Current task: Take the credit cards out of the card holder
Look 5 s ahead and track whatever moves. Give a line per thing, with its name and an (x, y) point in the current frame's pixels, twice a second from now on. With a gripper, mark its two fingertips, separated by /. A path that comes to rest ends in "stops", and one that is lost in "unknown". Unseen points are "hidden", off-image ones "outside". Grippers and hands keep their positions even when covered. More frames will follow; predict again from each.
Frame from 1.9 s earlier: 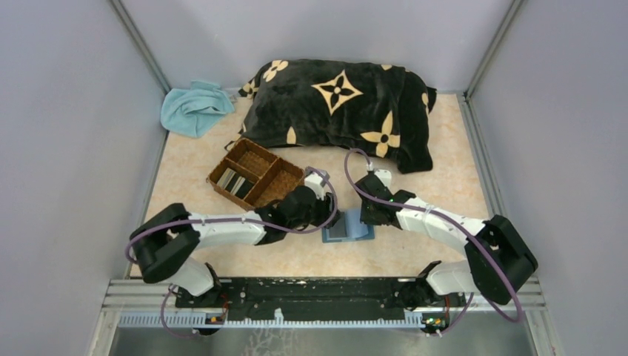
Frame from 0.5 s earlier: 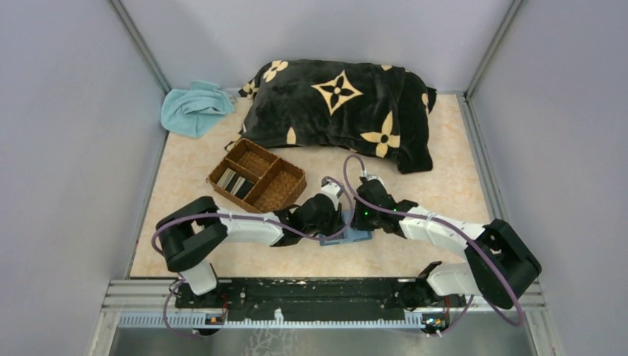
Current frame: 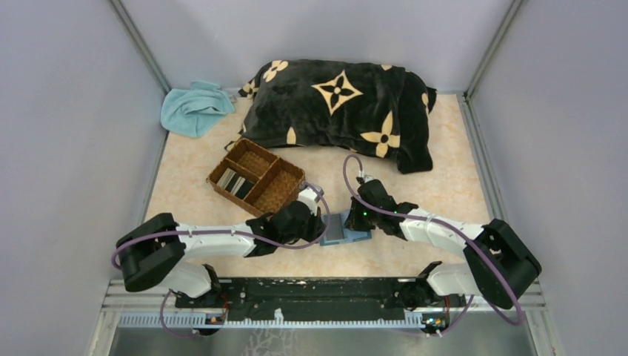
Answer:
robot's left gripper: (327, 227)/(327, 227) (326, 232)/(326, 232) (328, 230)/(328, 230) (329, 230)/(329, 230) (333, 226)/(333, 226) (332, 223)/(341, 226) (328, 224)/(329, 224) stops

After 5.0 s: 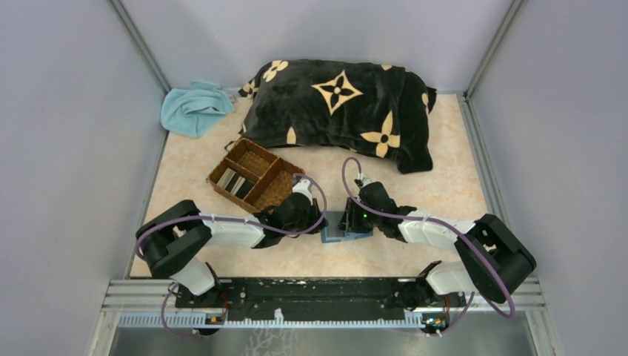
black credit card: (335, 224) (336, 222) (338, 220) (342, 225) (339, 221) hidden hidden (354, 225) (353, 224) (352, 223) (353, 217)
robot's left gripper: (326, 223)/(327, 223) (328, 221)/(331, 221) (335, 219)/(336, 219) (341, 222)/(341, 222) (341, 219)/(341, 219) (328, 210)/(328, 210) (343, 213)/(343, 213) (345, 219)/(360, 226) (346, 220)/(346, 220) (328, 198)/(331, 199) (331, 205)/(334, 206)
robot's right gripper: (338, 227)/(344, 228) (338, 227)/(344, 228) (337, 227)/(343, 227) (343, 230)/(349, 230) (353, 215)/(363, 216) (357, 218)/(368, 218) (362, 218)/(373, 219) (374, 216)/(386, 217) (373, 215)/(373, 215) (351, 236)/(351, 236) (353, 238)/(353, 238)

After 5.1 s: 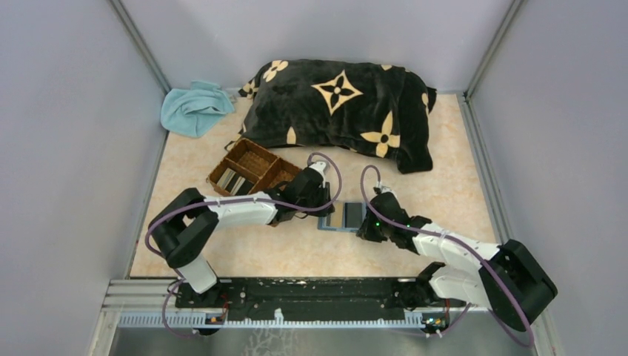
robot's left gripper: (330, 208)/(333, 209) (330, 209)/(342, 210) (341, 213)/(349, 213) (342, 214)/(349, 213) (343, 214)/(348, 214) (342, 215)/(342, 215) (343, 213)/(347, 212) (348, 208)/(349, 207) stops
robot's right gripper: (358, 233)/(358, 233) (360, 224)/(360, 224) (365, 213)/(365, 213) (363, 216)/(363, 216) (359, 216)/(359, 216) stops

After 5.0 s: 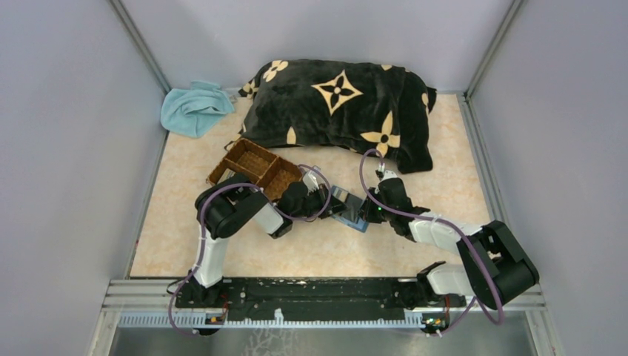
blue card holder: (347, 208) (346, 215) (346, 219) (346, 220) (345, 220) (345, 220) (344, 220) (340, 219) (317, 221) stops
black credit card: (351, 208) (350, 211) (349, 214) (348, 214) (348, 214) (346, 216) (341, 218) (331, 219) (310, 222) (303, 220) (318, 209)
robot's left gripper: (351, 209)/(351, 209) (348, 213)/(349, 213) (348, 218)/(348, 218) (347, 220)/(347, 220) (347, 220)/(347, 220) (343, 223)/(343, 223) (339, 221)/(339, 221) (328, 223)/(328, 223) (309, 226)/(309, 226) (301, 225)/(301, 225) (317, 206)/(317, 206)
robot's right gripper: (357, 214)/(357, 214) (356, 214)/(356, 214) (356, 212)/(356, 212) (357, 212)/(357, 212) (361, 216)/(361, 216) (360, 215)/(360, 215) (366, 214)/(366, 214) (370, 214)/(370, 214) (371, 214)/(371, 214) (371, 215)/(371, 215) (350, 195)/(357, 192)

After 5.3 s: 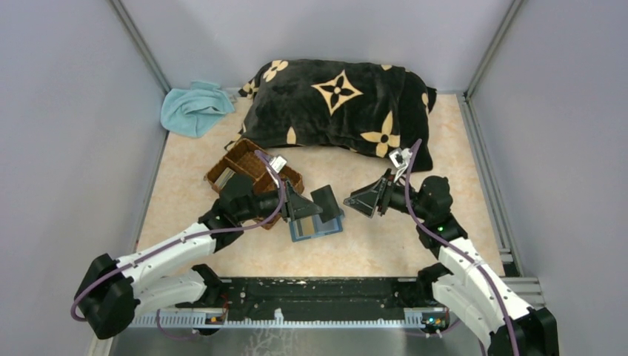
black credit card: (326, 203) (329, 204) (331, 205) (329, 213) (326, 221) (333, 211) (341, 204) stops
brown wicker basket: (254, 181) (254, 181) (254, 181) (254, 181) (254, 181) (256, 183) (257, 185) (257, 185) (254, 188) (247, 192) (248, 197)
robot's left gripper: (322, 208)/(322, 208) (327, 208)/(327, 208) (319, 201)/(323, 205) (315, 203)/(319, 209) (311, 209)/(318, 217) (279, 177)/(299, 176) (248, 181)/(262, 170) (253, 179)/(257, 176) (248, 180)/(248, 180) (244, 185)/(244, 185) (249, 192)/(249, 192)
robot's right gripper: (345, 199)/(350, 193) (334, 212)/(335, 209) (337, 214)/(337, 214) (330, 233)/(330, 233) (331, 231)/(331, 231) (341, 211)/(341, 211) (344, 214)/(344, 214) stops

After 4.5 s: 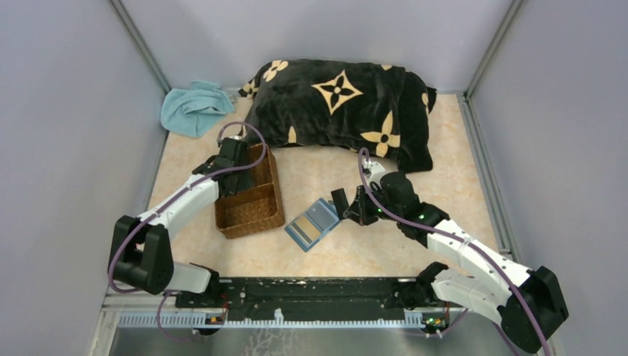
black credit card: (341, 204) (341, 206) (341, 207) (334, 210) (311, 226) (310, 228) (318, 219) (317, 211) (320, 218) stops
brown wicker basket: (247, 192) (248, 197) (264, 197) stops
robot's left gripper: (244, 184)/(244, 184) (249, 192)/(249, 192) (265, 192)/(265, 192) (255, 188)/(276, 186) (290, 191)/(301, 199) (300, 200)/(305, 210) (302, 204)/(304, 218) (308, 209)/(305, 217) (311, 204)/(309, 211) (311, 212)/(311, 212) (310, 215)/(310, 215)
robot's right gripper: (344, 213)/(344, 213) (345, 216)/(345, 216) (346, 215)/(346, 215) (338, 218)/(338, 218) (318, 236)/(318, 236) (316, 238)/(316, 238) (325, 228)/(325, 228) (323, 220)/(323, 220) (325, 227)/(325, 227) stops

